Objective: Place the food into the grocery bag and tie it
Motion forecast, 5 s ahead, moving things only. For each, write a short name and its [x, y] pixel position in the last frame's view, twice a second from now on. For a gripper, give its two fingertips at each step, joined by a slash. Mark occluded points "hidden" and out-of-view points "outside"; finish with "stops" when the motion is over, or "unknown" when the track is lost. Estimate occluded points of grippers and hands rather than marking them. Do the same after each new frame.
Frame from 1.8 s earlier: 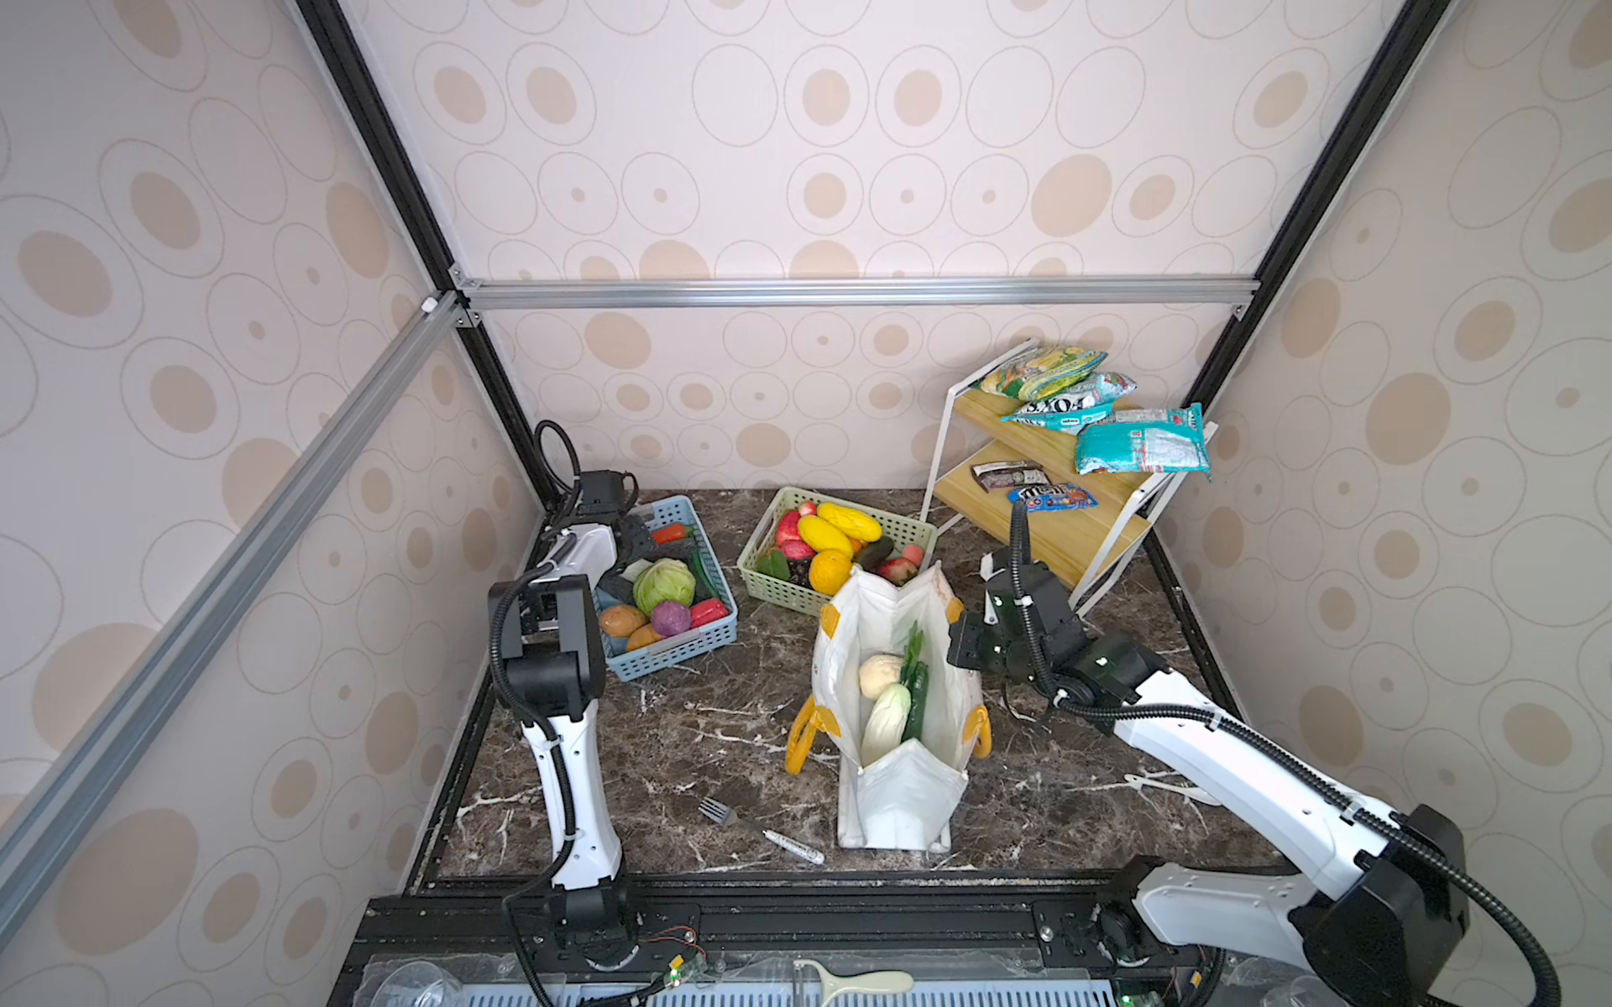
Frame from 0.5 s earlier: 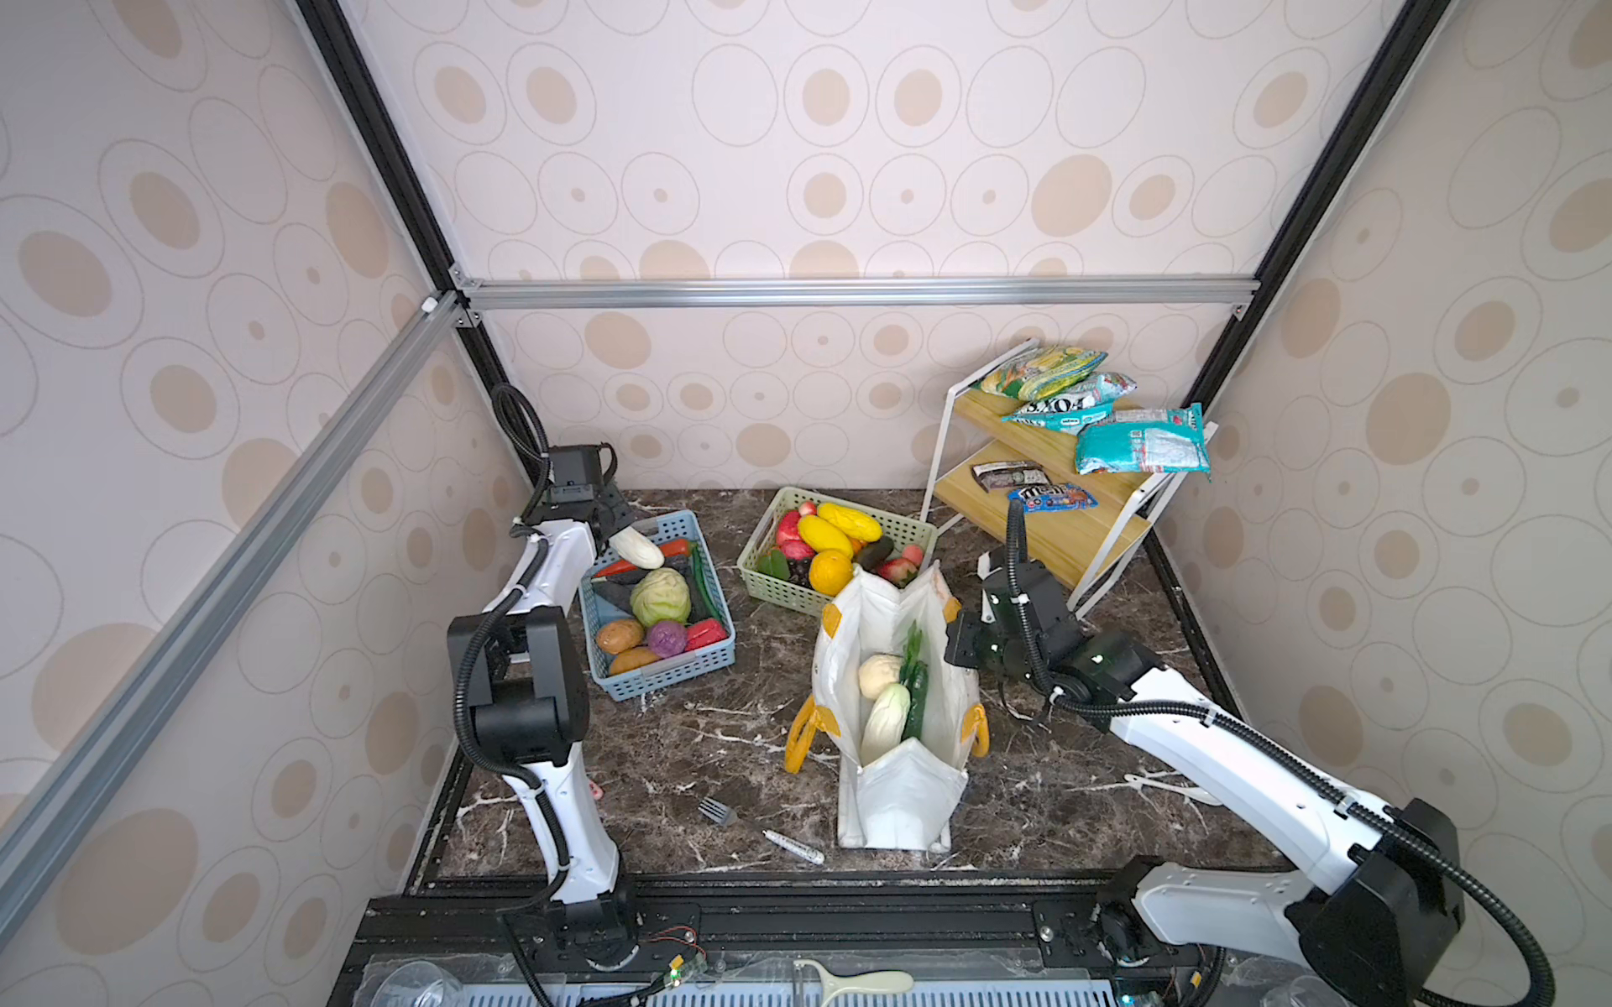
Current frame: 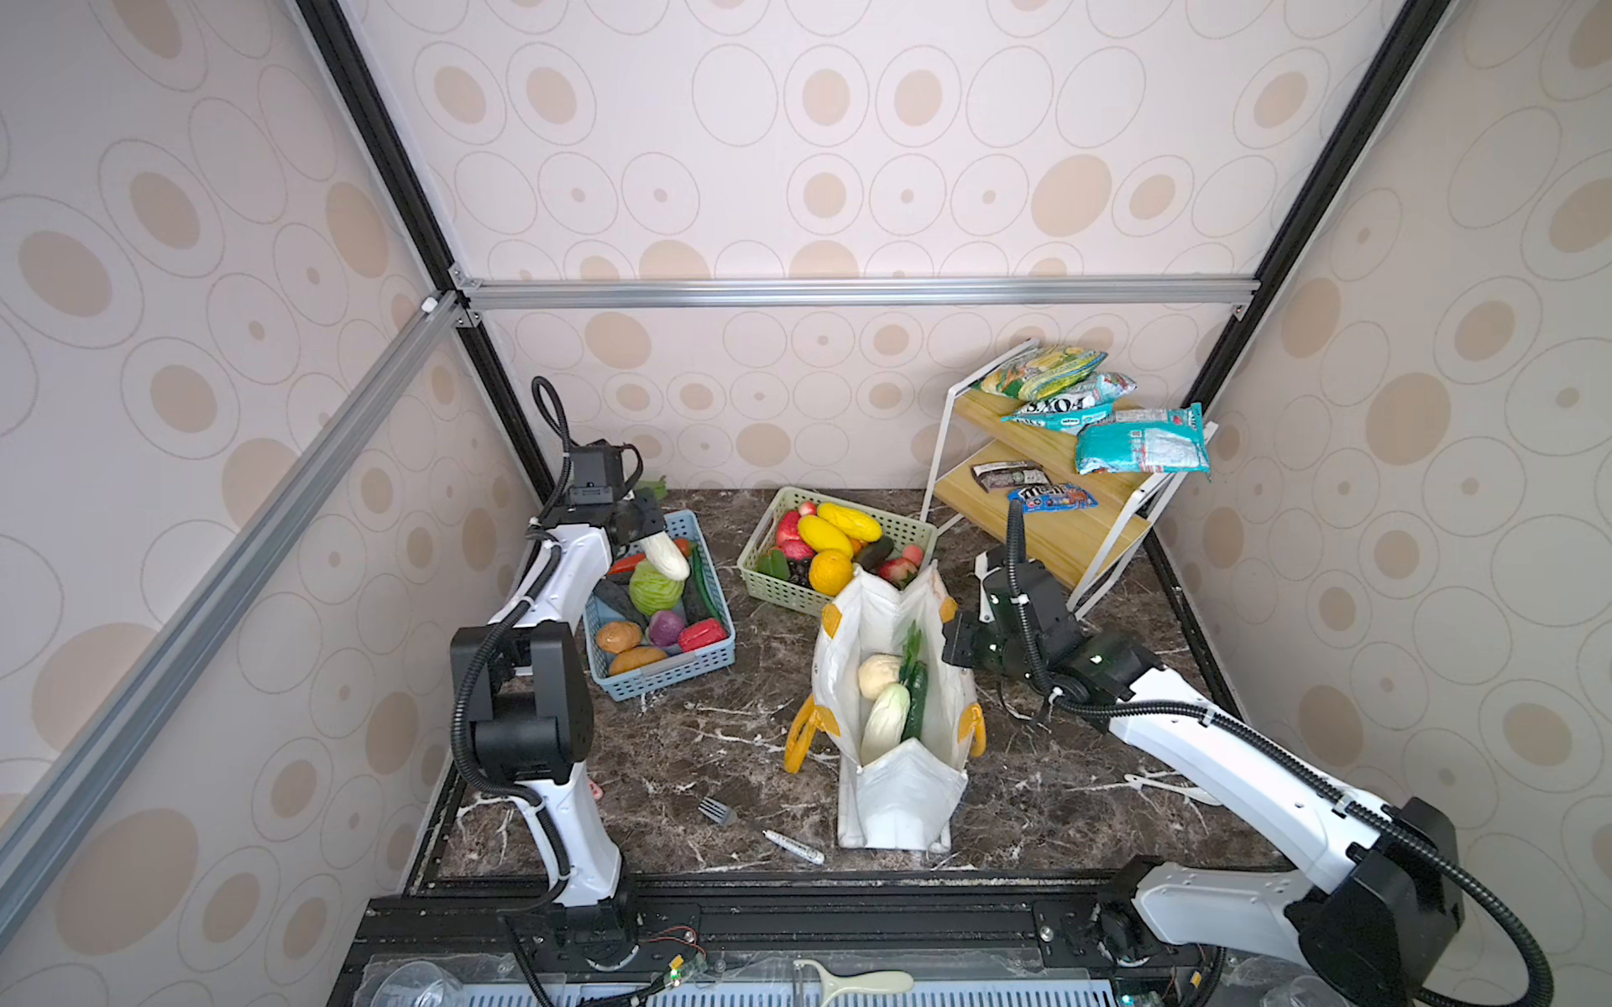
white radish with green leaves: [660, 541] [698, 577] [698, 575] [698, 573] stops
orange carrot: [647, 559] hidden hidden hidden [642, 561] [642, 557] [642, 554] [635, 572] [629, 590] stops
left gripper: [642, 539]/[665, 526] [685, 554]/[715, 546] [667, 552]/[695, 545] [649, 550]/[676, 544] [634, 548]/[659, 543] [631, 545]/[654, 538] [627, 541]/[650, 534] [617, 563]/[640, 550] [607, 585]/[629, 566] [617, 590]/[640, 571] [630, 592]/[653, 574]
right gripper: [947, 652]/[952, 642] [944, 652]/[950, 642] [944, 652]/[950, 642] [944, 652]/[950, 642] [942, 650]/[947, 640] [928, 638]/[933, 628] [914, 627]/[919, 617] stops

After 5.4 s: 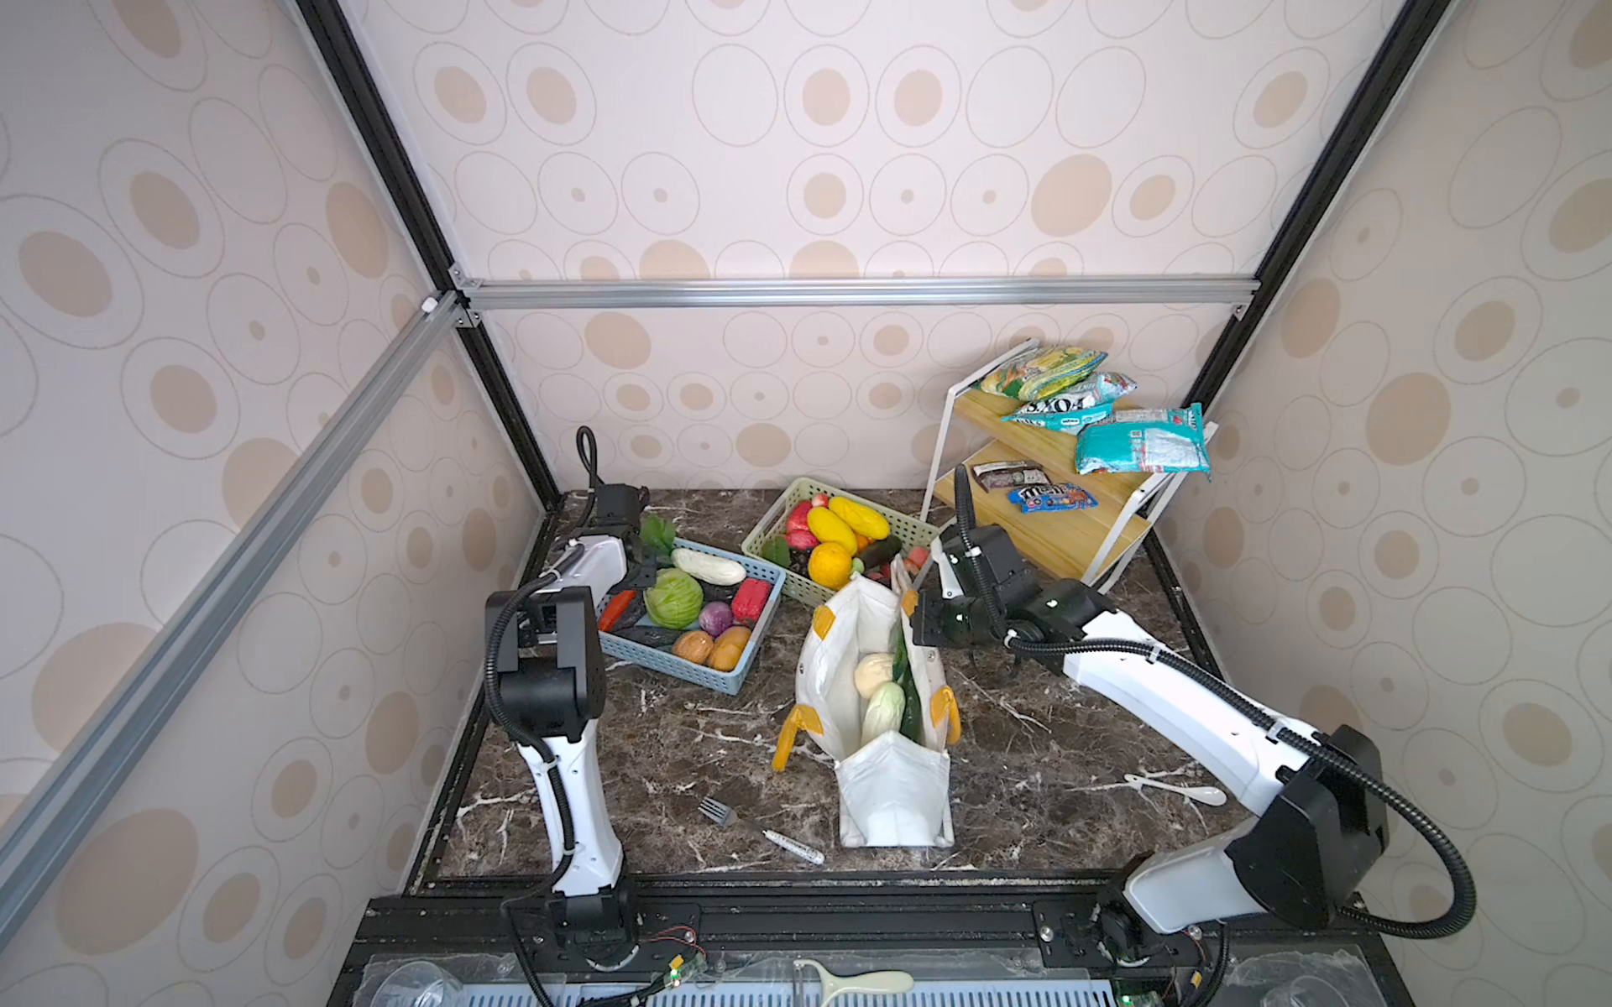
green cabbage: [673, 599] [675, 597] [670, 597] [668, 594] [662, 592] [680, 602] [680, 602] [680, 604] [676, 601] [681, 603] [704, 629]
left gripper: [632, 592]/[655, 574] [630, 589]/[652, 571] [620, 594]/[642, 574] [614, 607]/[637, 592] [614, 612]/[637, 592] [627, 599]/[652, 579] [644, 570]/[669, 551] [655, 612]/[703, 589] [653, 609]/[701, 588] [657, 606]/[704, 586] [678, 628]/[725, 610]

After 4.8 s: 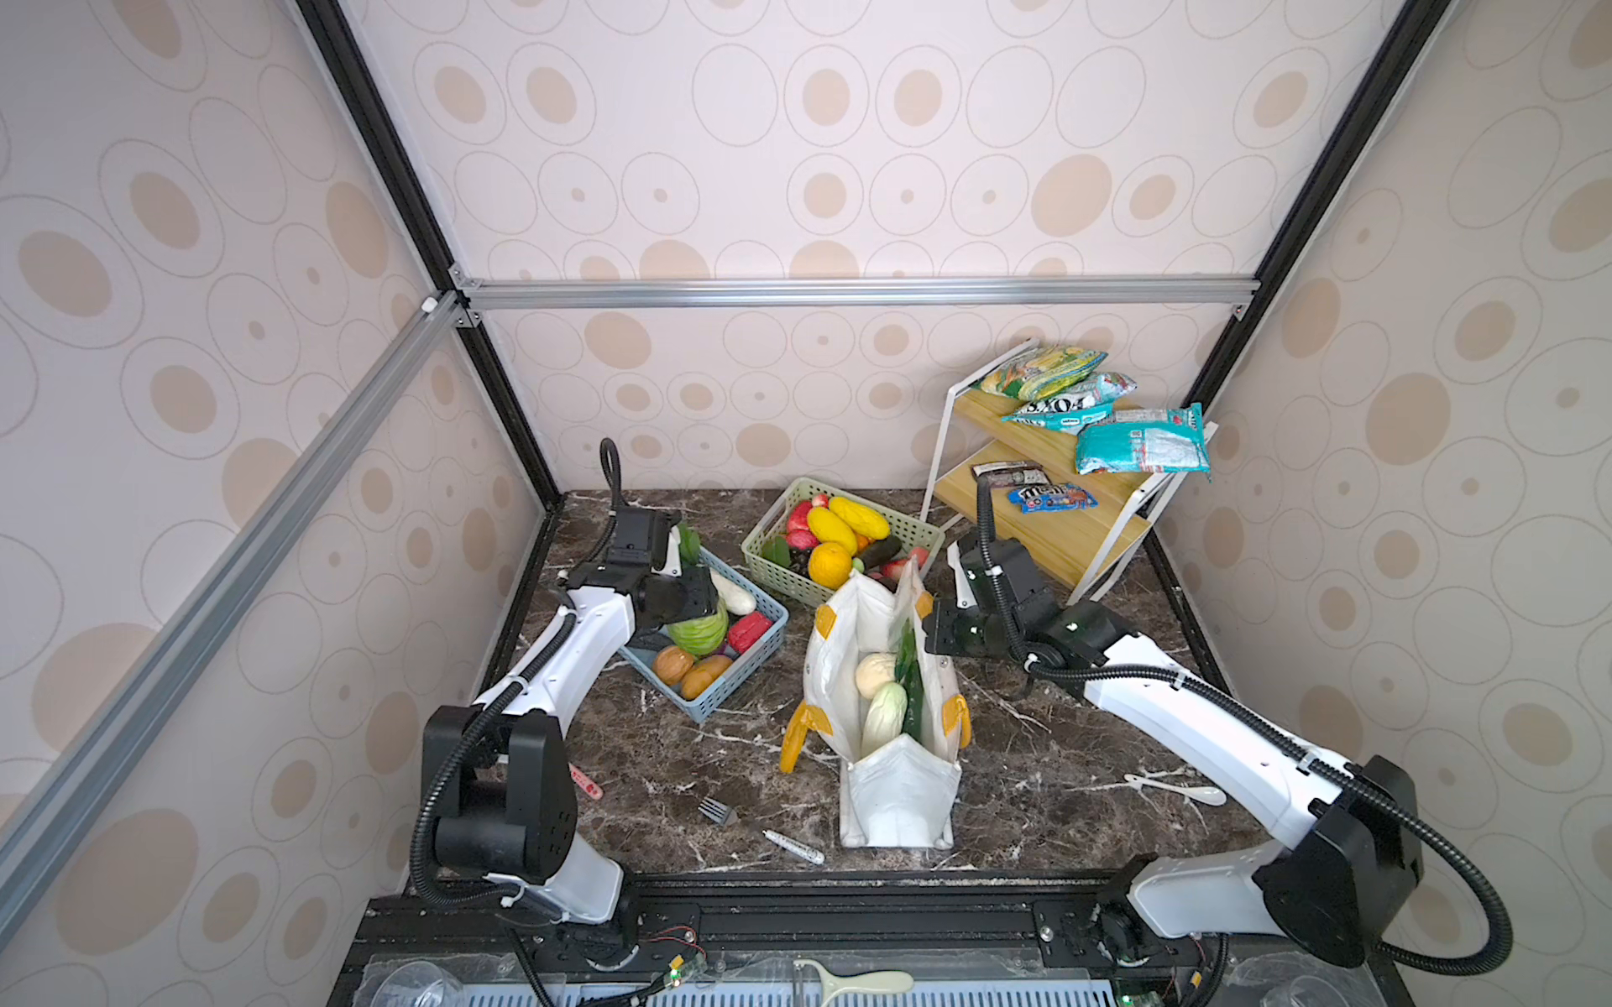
left gripper: [670, 624]/[715, 604] [695, 634]/[746, 622] [704, 616]/[753, 606] [690, 602]/[731, 590] [662, 601]/[697, 586] [646, 600]/[679, 585] [645, 590]/[675, 578] [641, 582]/[673, 569] [640, 577]/[669, 565] [643, 571]/[673, 557] [650, 584]/[678, 567]

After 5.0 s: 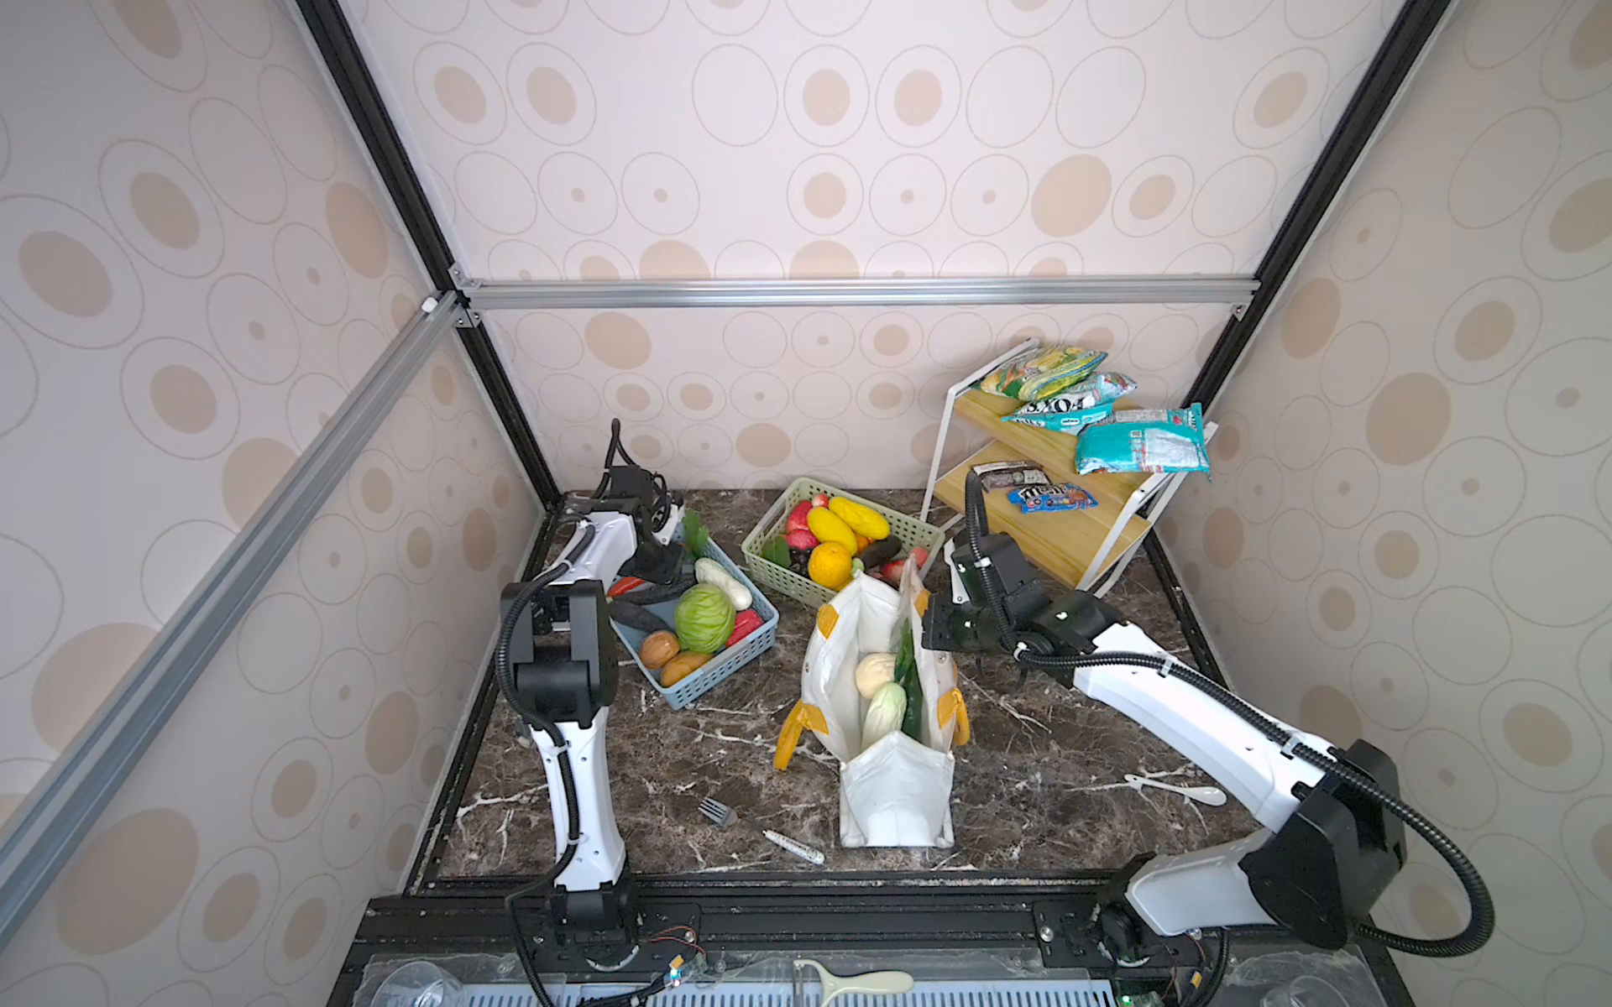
dark purple eggplant: [655, 589] [655, 589] [655, 589] [655, 589] [655, 589] [655, 587] [655, 585] [656, 581] [655, 570] [647, 556] [645, 516]
left gripper: [650, 584]/[678, 566] [652, 589]/[680, 571] [645, 582]/[673, 564] [650, 592]/[676, 574] [652, 597]/[678, 579] [652, 594]/[675, 577] [652, 591]/[675, 577] [654, 588]/[676, 575] [652, 572]/[675, 566] [645, 553]/[667, 555] [636, 515]/[659, 522]

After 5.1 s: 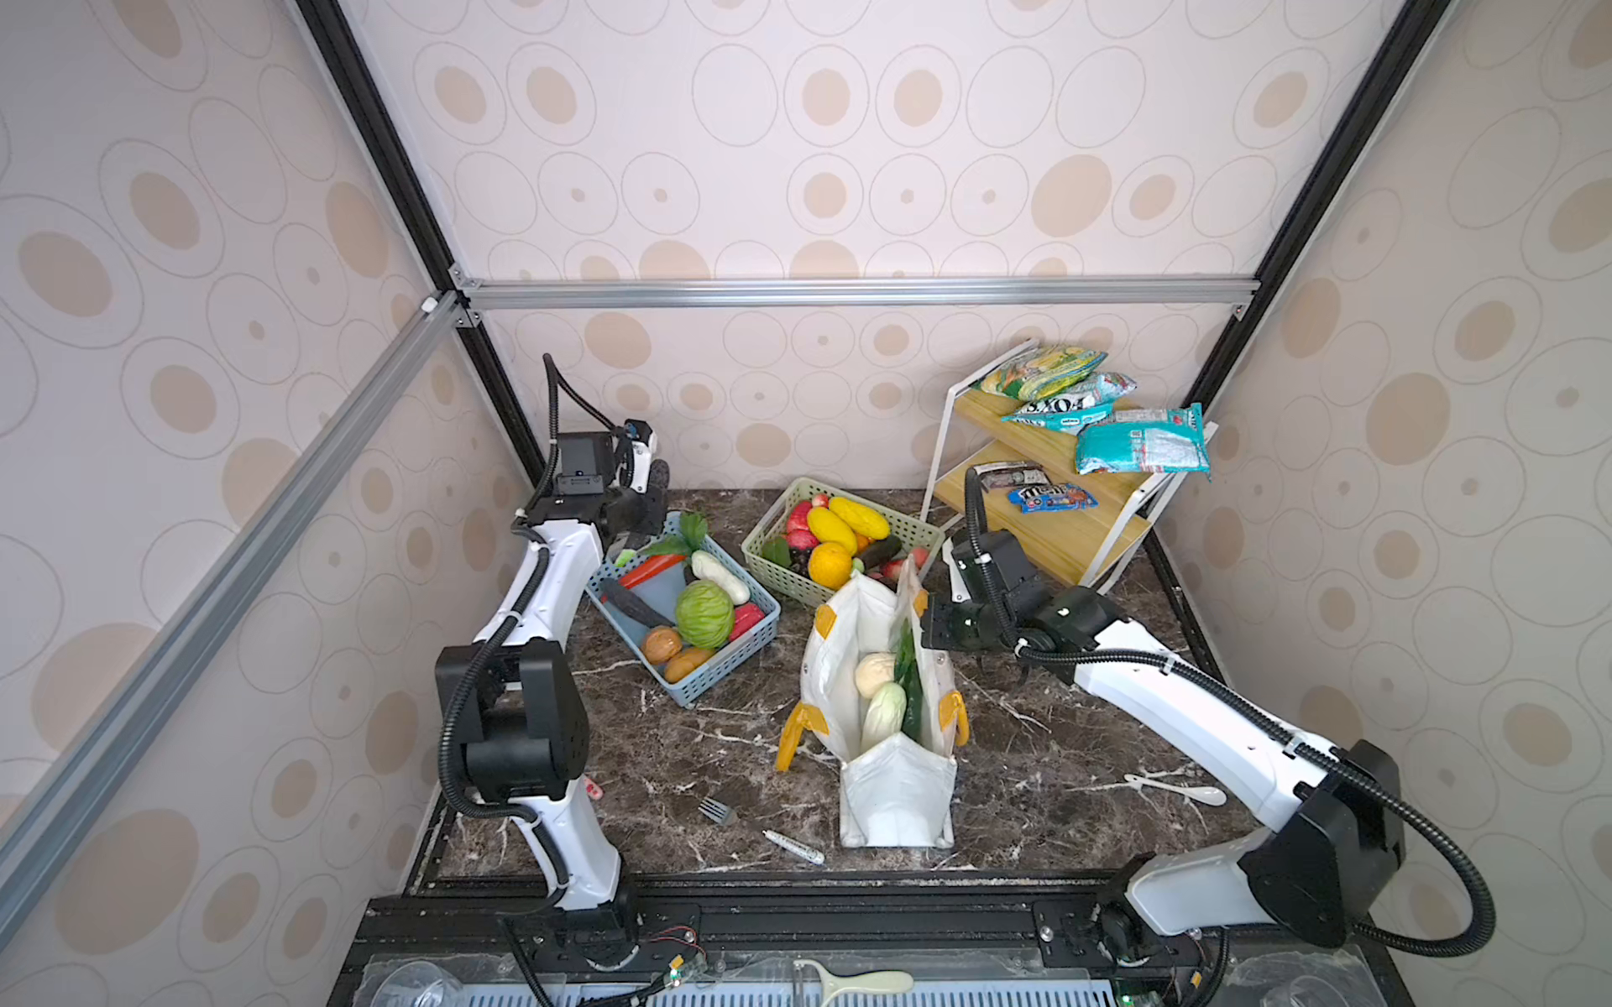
dark purple eggplant: [645, 506] [735, 503] [832, 564] [891, 635] [899, 707] [912, 730] stops
left gripper: [635, 506]/[657, 514] [720, 511]/[741, 521] [819, 568]/[839, 580] [881, 628]/[901, 640] [889, 685]/[917, 692] [897, 629]/[922, 607] [723, 544]/[751, 524] [672, 561]/[700, 555] [654, 567]/[683, 570] stops

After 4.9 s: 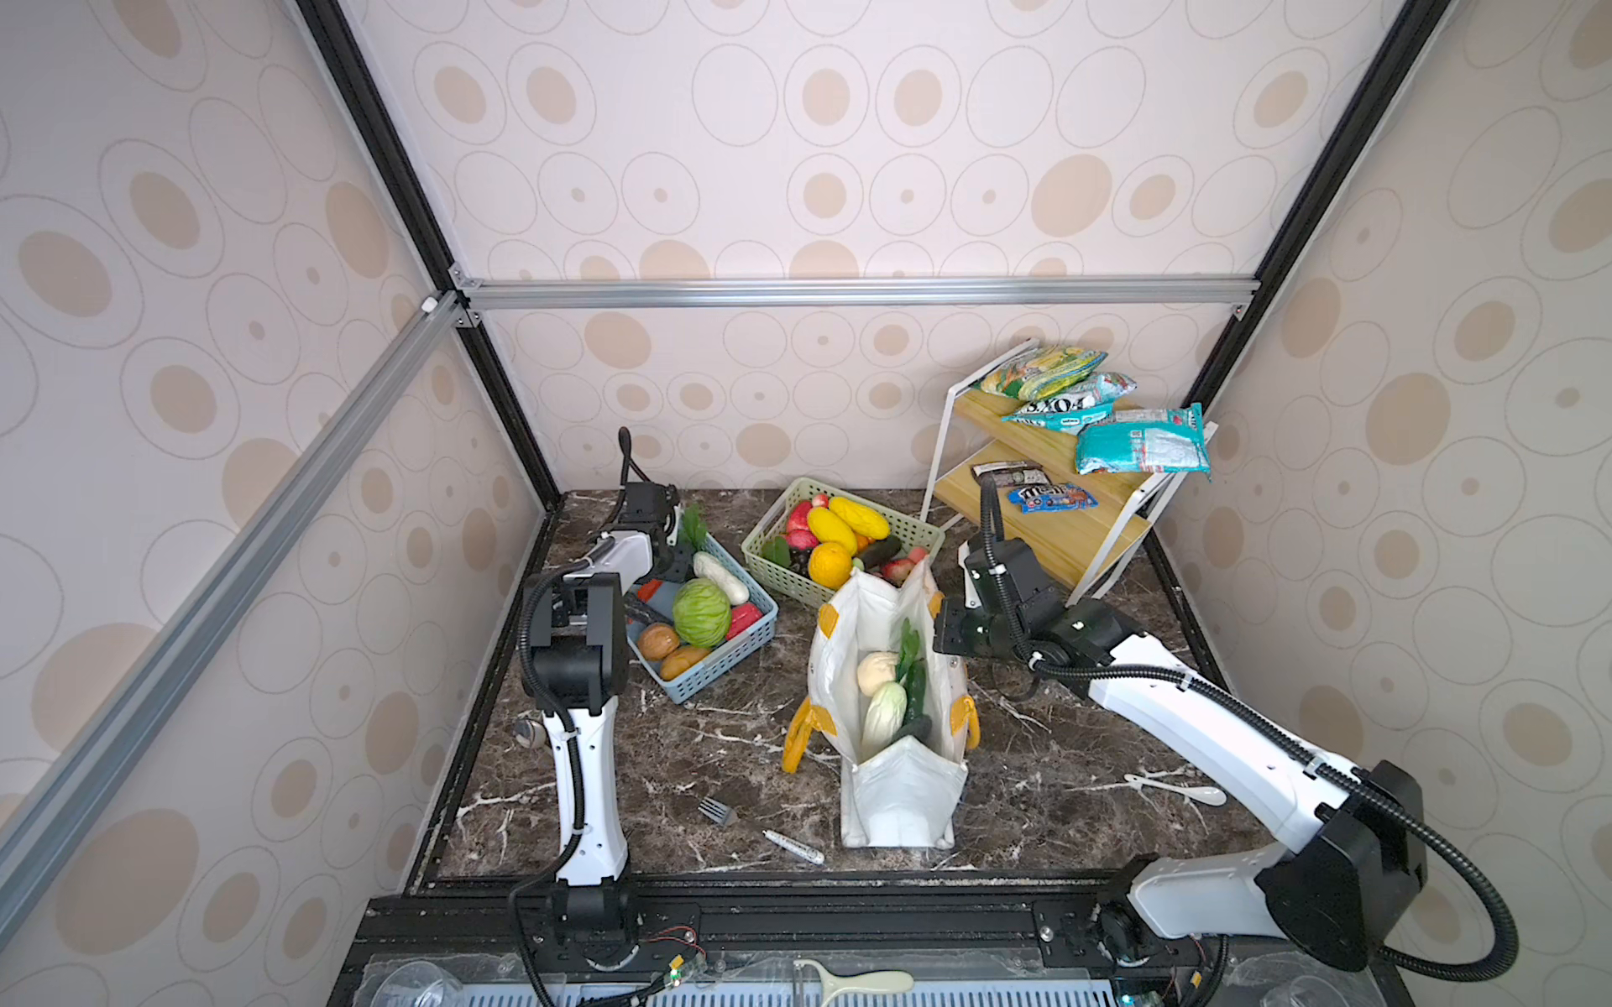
orange carrot: [657, 571] [655, 560] [651, 541] [670, 504] [704, 509] [740, 541] [768, 606] [741, 717] [718, 727] [709, 709] [713, 705]
left gripper: [655, 566]/[675, 574] [651, 553]/[671, 559] [646, 532]/[667, 537] [658, 507]/[675, 497] [690, 514]/[707, 491] [728, 538]/[746, 506] [772, 565]/[794, 530] [767, 616]/[791, 587] [745, 672]/[766, 644] [730, 723]/[752, 695] [728, 732]/[745, 705]

